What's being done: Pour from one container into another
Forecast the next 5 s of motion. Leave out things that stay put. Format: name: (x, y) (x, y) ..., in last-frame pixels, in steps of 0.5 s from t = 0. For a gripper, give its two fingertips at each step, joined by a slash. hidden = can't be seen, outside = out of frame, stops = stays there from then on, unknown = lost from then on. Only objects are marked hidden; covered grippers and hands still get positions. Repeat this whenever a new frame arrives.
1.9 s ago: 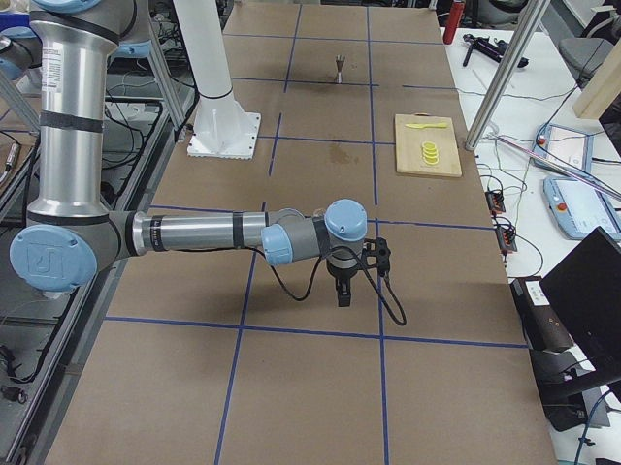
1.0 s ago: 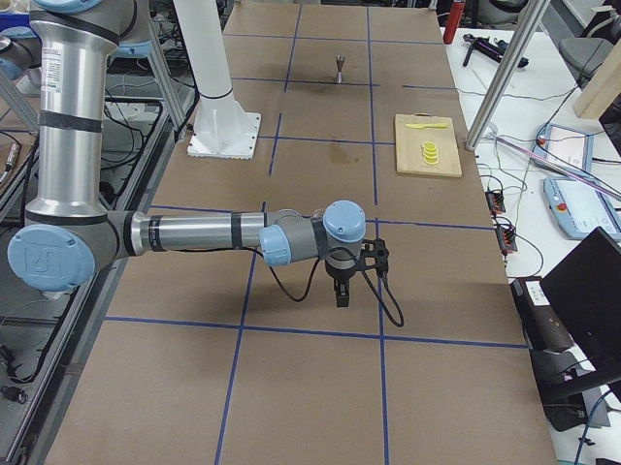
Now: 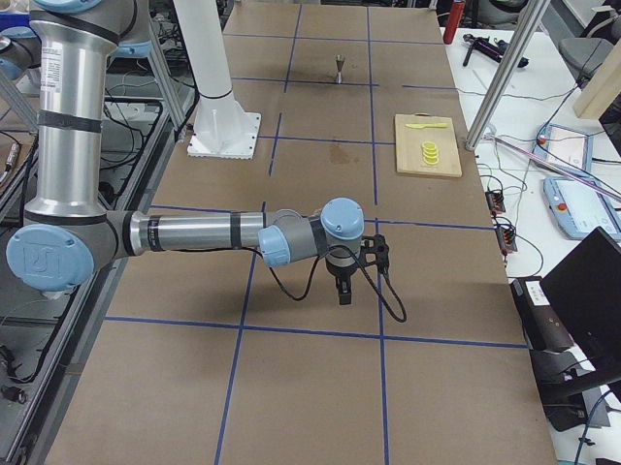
robot's left gripper: outside/(351, 4) (356, 16)/(351, 21) (353, 42)/(348, 47) (356, 47)/(351, 53) (352, 47)/(349, 57) (339, 52)/(337, 62) (334, 58)/(333, 67) (334, 66)/(333, 76) (337, 68)/(336, 78) (341, 67)/(341, 76) (343, 70)/(342, 78)
robot's right gripper: (340, 268)/(344, 299) (332, 266)/(339, 296) (328, 265)/(336, 295) (329, 261)/(338, 291) stops

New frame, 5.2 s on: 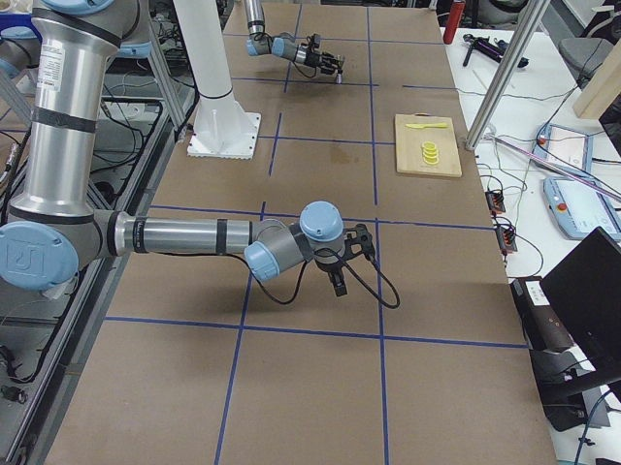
steel jigger: (340, 70) (340, 70) (340, 70) (340, 70) (340, 70) (341, 75) (342, 80) (343, 83) (344, 86) (345, 90) (345, 95)
robot's left gripper: (343, 70)/(343, 78) (343, 73)/(343, 79) (343, 74)/(343, 79) (343, 76)/(343, 80) (344, 76)/(344, 78) (344, 75)/(344, 77) (345, 86)/(344, 88) (346, 91)/(345, 93) (349, 93)/(348, 95) (350, 97)/(349, 99) (350, 103)/(349, 105)
robot's right gripper: (331, 260)/(340, 289) (331, 260)/(340, 289) (330, 260)/(340, 290) (331, 260)/(340, 290) (331, 260)/(340, 289) (332, 257)/(342, 286) (343, 238)/(355, 265) (342, 212)/(352, 237) (333, 188)/(339, 212) (324, 182)/(329, 204) (316, 185)/(320, 204)

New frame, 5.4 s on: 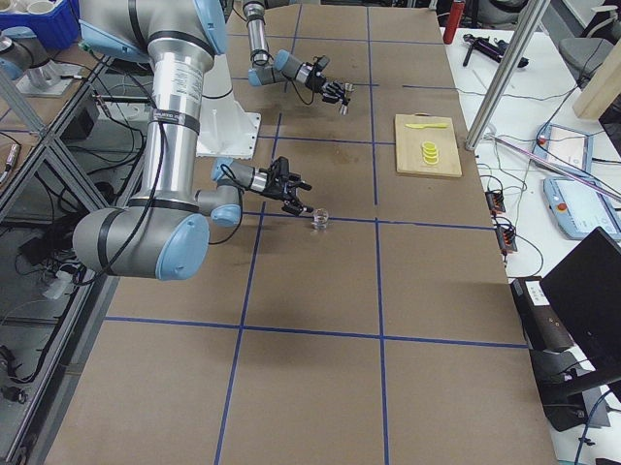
steel jigger: (345, 99) (345, 100) (345, 100) (345, 101) (345, 101) (345, 101) (345, 102) (343, 105) (341, 110) stops
small clear glass cup: (320, 219) (320, 219) (320, 219) (320, 219) (320, 219) (324, 210) (327, 200) (332, 180) (335, 146) (336, 119) (337, 100)
robot's left gripper: (350, 107)/(348, 109) (350, 109)/(349, 111) (351, 109)/(349, 111) (350, 109)/(349, 111) (350, 109)/(349, 111) (350, 109)/(349, 111) (350, 109)/(348, 111) (347, 114)/(345, 117) (344, 120)/(342, 123) stops
robot's right gripper: (312, 190)/(314, 211) (311, 202)/(311, 222) (313, 207)/(312, 227) (320, 208)/(319, 228) (325, 212)/(324, 231) (327, 213)/(327, 228) (331, 211)/(331, 221) (339, 182)/(340, 192) (342, 138)/(345, 146) (342, 115)/(346, 123) (340, 105)/(345, 111)

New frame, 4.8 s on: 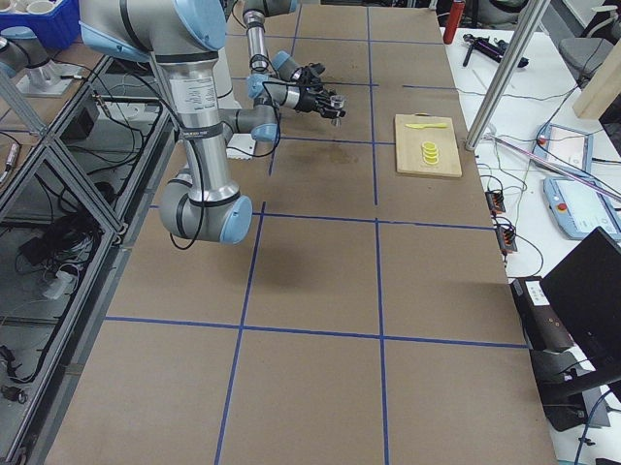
small clear glass cup: (337, 104) (338, 97) (339, 95) stops
robot's right gripper: (341, 108)/(345, 115) (341, 102)/(346, 107) (342, 99)/(347, 102) (343, 97)/(348, 99) (343, 98)/(349, 98) (344, 102)/(350, 100) (344, 102)/(351, 98) (345, 101)/(352, 95) stops

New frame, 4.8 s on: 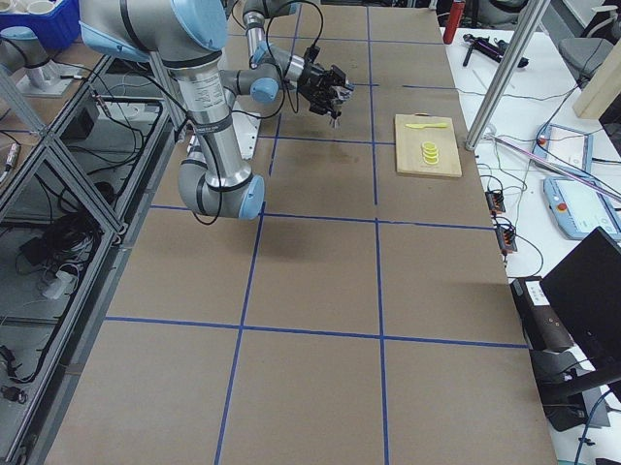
steel jigger: (337, 112) (337, 109) (336, 97) (335, 85) (335, 74) (334, 66) (333, 58) (331, 54) (327, 57) (324, 61) (323, 64)
small clear glass cup: (343, 92) (337, 91) (335, 112) (332, 133) (330, 149) stops
robot's left gripper: (340, 120)/(337, 123) (340, 119)/(337, 121) (340, 116)/(337, 118) (341, 101)/(338, 103) (340, 77)/(338, 79) (344, 60)/(342, 62) (339, 55)/(338, 57) (336, 60)/(334, 62) (331, 62)/(329, 64) (328, 68)/(327, 70) (327, 72)/(326, 74)
robot's right gripper: (347, 100)/(354, 91) (340, 97)/(346, 93) (342, 96)/(345, 100) (339, 128)/(342, 135) (335, 154)/(338, 162) (335, 156)/(338, 164) (335, 154)/(338, 163) stops

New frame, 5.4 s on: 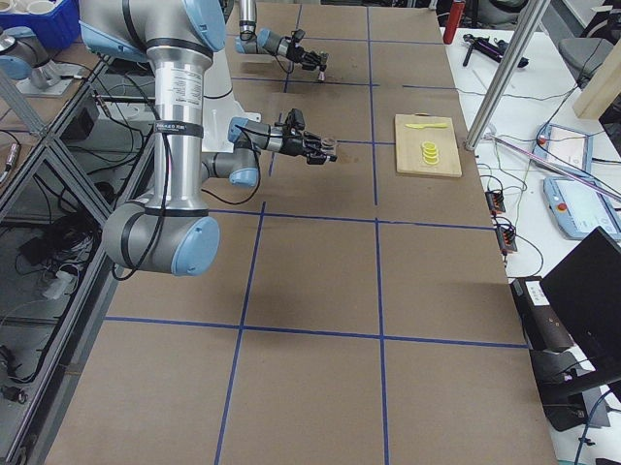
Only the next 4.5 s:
robot's left gripper: (327, 73)/(325, 75) (328, 74)/(326, 76) (330, 73)/(328, 75) (329, 75)/(328, 77) (329, 76)/(328, 78) (330, 75)/(328, 78) (330, 74)/(327, 78) (329, 71)/(322, 79) (327, 63)/(318, 71) (321, 63)/(309, 71)

